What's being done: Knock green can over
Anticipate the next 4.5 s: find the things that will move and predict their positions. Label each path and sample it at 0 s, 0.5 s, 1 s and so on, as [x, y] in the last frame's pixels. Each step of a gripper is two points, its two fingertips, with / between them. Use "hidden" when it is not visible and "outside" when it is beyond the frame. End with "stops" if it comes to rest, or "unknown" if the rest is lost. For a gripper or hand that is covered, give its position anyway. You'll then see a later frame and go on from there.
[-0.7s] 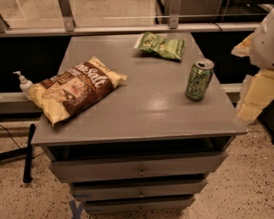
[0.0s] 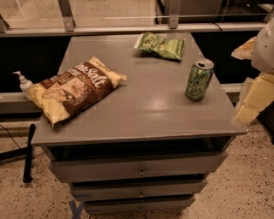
green soda can: [199, 80] [199, 80] [199, 80] [199, 80] [199, 80] [186, 74] [173, 68] [163, 65] stops
robot gripper: [235, 122]/[233, 55] [227, 117]/[234, 59] [215, 112]/[227, 61] [202, 106]/[215, 62] [188, 101]/[204, 63] [176, 87]/[194, 50] [164, 74]/[184, 37] [157, 65]/[177, 28] [169, 71]/[187, 33] [188, 78]/[204, 40]

